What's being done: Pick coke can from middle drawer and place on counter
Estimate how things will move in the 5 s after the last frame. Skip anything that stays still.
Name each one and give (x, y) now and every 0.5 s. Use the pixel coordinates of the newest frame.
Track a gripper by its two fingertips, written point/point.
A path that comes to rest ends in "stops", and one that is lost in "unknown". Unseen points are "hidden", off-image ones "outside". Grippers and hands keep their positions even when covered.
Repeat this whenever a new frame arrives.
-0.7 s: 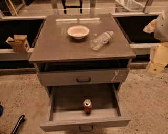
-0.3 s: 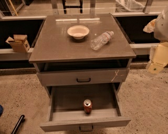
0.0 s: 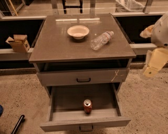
red coke can: (88, 107) (88, 107) (88, 107) (88, 107) (88, 107) (88, 107) (88, 107) (88, 107) (88, 106) (87, 105) (86, 103)
robot gripper: (140, 35)/(142, 77) (130, 54)/(131, 92) (122, 62)/(123, 97) (113, 69)/(114, 102) (105, 79)/(105, 110) (101, 83)/(102, 114) (99, 83)/(99, 112) (95, 86)/(94, 112) (91, 92)/(89, 110) (86, 96)/(85, 107) (85, 97)/(83, 107)

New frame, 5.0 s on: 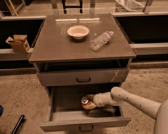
red coke can: (86, 103) (92, 99) (101, 95) (107, 80) (110, 72) (111, 68) (113, 60) (115, 49) (118, 43) (120, 41) (119, 43)
robot gripper: (85, 97)/(83, 107) (90, 93)/(89, 104) (98, 88)/(99, 102) (103, 72)/(105, 87) (106, 64)/(108, 79) (107, 59)/(110, 75) (110, 50)/(111, 65) (113, 39)/(112, 52) (116, 34)/(114, 45) (117, 33)/(114, 42) (117, 35)/(112, 44)

